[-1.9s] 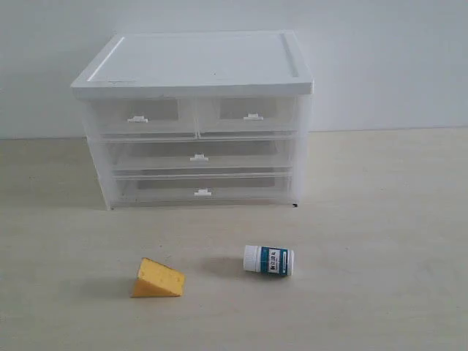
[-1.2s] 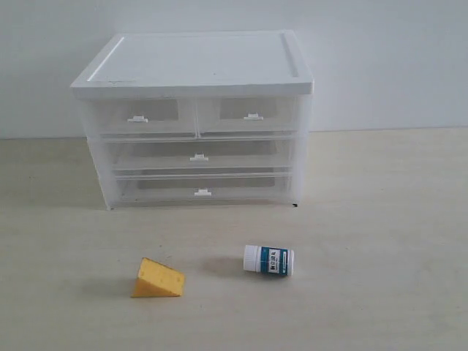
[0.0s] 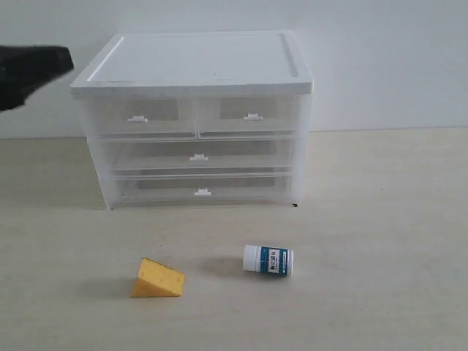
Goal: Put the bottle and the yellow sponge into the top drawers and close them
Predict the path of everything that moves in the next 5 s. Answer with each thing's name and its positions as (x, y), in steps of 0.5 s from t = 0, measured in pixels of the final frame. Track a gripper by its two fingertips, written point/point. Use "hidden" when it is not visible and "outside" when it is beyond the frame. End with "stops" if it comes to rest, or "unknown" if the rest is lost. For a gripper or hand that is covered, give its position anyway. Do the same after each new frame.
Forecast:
robot's left gripper: (77, 58)/(79, 58) (106, 118)/(108, 119) (117, 112)/(118, 114) (122, 115)/(124, 117) (129, 113)/(130, 114) stops
robot's right gripper: outside outside outside outside outside outside outside outside outside (309, 79)/(317, 57) (253, 123)/(255, 103)

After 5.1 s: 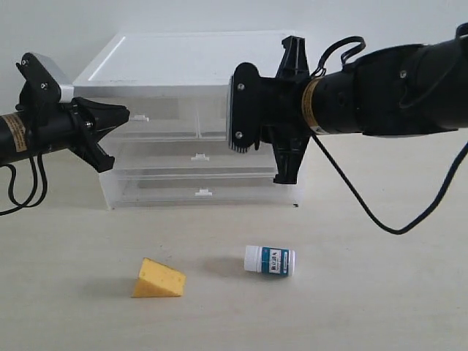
small clear plastic drawer: (248, 111) (248, 111) (248, 111) (248, 111) (248, 113) (249, 117) (250, 121) stops
robot's right gripper: (251, 128)/(252, 108) (247, 119)/(247, 100) (247, 139)/(246, 121) (258, 130)/(257, 112) (259, 122)/(259, 122) (258, 137)/(258, 137) (257, 165)/(257, 165) (248, 148)/(248, 148) (252, 150)/(252, 122) (250, 167)/(249, 141) (251, 143)/(251, 117)

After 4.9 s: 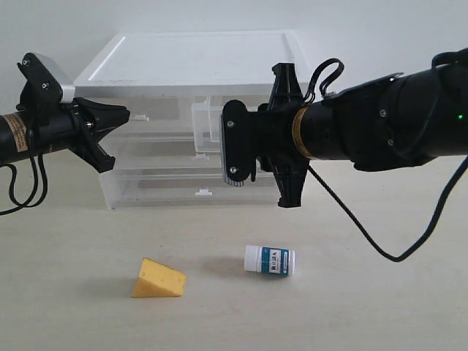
small clear plastic drawer: (250, 122) (250, 122) (253, 125) (254, 123) (254, 123) (254, 123) (254, 123) (254, 124) (254, 126) (257, 135) (257, 135)
robot's right gripper: (254, 153)/(253, 127) (248, 154)/(247, 128) (255, 138)/(255, 137) (241, 143)/(241, 143) (238, 159)/(238, 159) (232, 110)/(253, 61) (236, 128)/(249, 86) (226, 142)/(236, 105) (232, 131)/(233, 124) (236, 138)/(237, 131) (230, 130)/(243, 89)

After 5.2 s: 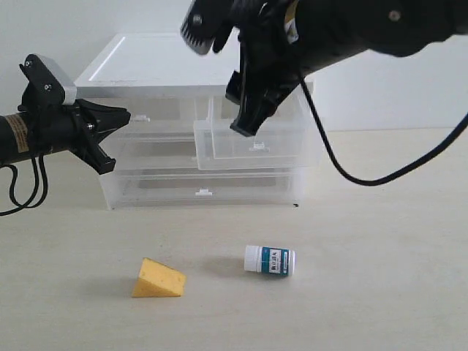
white bottle with teal label: (269, 261) (269, 261) (269, 262) (270, 264) (271, 266) hidden (270, 96) (265, 111) (254, 127) (247, 135) (247, 135)
robot's left gripper: (129, 115)/(131, 117) (129, 116)/(131, 117) (129, 116)/(131, 117) (129, 116)/(131, 117) (129, 116)/(131, 117) (129, 116)/(131, 117) (129, 116)/(130, 117) (129, 116)/(130, 117) (134, 133)/(135, 134) (134, 132)/(136, 134) (137, 128)/(138, 129)
robot's right gripper: (231, 96)/(251, 54) (258, 275)/(289, 228) (251, 304)/(259, 250) (261, 277)/(270, 228) (266, 283)/(269, 257) (199, 271)/(200, 237) (250, 102)/(253, 70) (251, 114)/(251, 84) (245, 114)/(246, 77) (274, 72)/(287, 63) (264, 163)/(264, 163)

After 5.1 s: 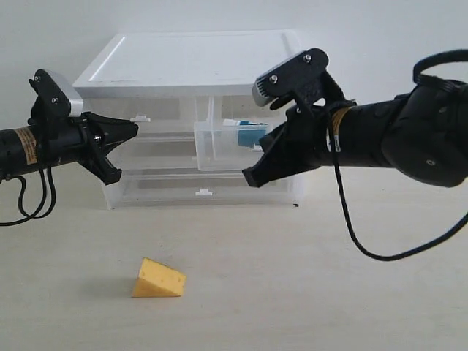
white bottle with teal label: (247, 135) (245, 124) (245, 123) (245, 123) (245, 115) (244, 109) (244, 109) (244, 109) (244, 109) (243, 109) (227, 109)
small clear plastic drawer: (257, 135) (252, 125) (251, 123) (251, 123) (250, 116) (249, 111) (249, 111) (249, 111) (249, 111) (247, 111) (231, 111)
small clear plastic drawer: (143, 113) (143, 113) (143, 113) (143, 113) (143, 113) (143, 113) (143, 113) (143, 113) (143, 113) (142, 114) (121, 120)
white plastic drawer cabinet: (196, 118) (196, 118) (196, 118) (196, 118) (196, 118) (196, 118) (196, 118) (196, 118) (196, 118) (195, 118) (179, 118)
robot's left gripper: (137, 128)/(138, 129) (137, 128)/(138, 129) (137, 128)/(138, 129) (137, 128)/(138, 129) (137, 128)/(138, 129) (138, 127)/(139, 128) (136, 105)/(148, 142) (147, 113)/(149, 142) (159, 116)/(159, 130) (155, 119)/(155, 122) (134, 128)/(134, 132)
robot's right gripper: (264, 145)/(264, 144) (248, 112)/(248, 111) (261, 88)/(261, 88) (263, 139)/(263, 139) (266, 122)/(267, 121) (266, 115)/(266, 115) (267, 117)/(267, 117) (267, 118)/(267, 118) (267, 117)/(267, 117) (266, 117)/(266, 117) (264, 121)/(264, 121)

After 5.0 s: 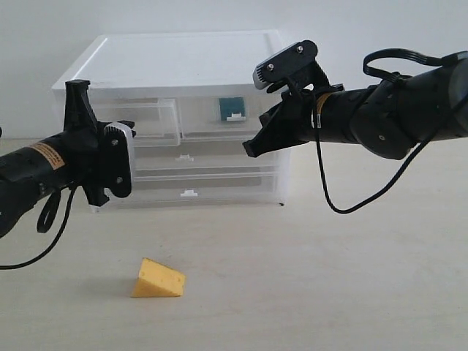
small clear plastic drawer: (121, 120) (119, 124) (119, 125) (119, 125) (119, 124) (121, 123) (119, 129) (116, 134) stops
robot's left gripper: (134, 128)/(134, 132) (138, 167)/(138, 169) (109, 138)/(110, 141) (103, 135)/(108, 156) (119, 123)/(125, 150) (121, 129)/(121, 132) (119, 139)/(120, 143) (109, 156)/(109, 159) (100, 131)/(117, 169) (101, 159)/(135, 204) (153, 270)/(158, 315)

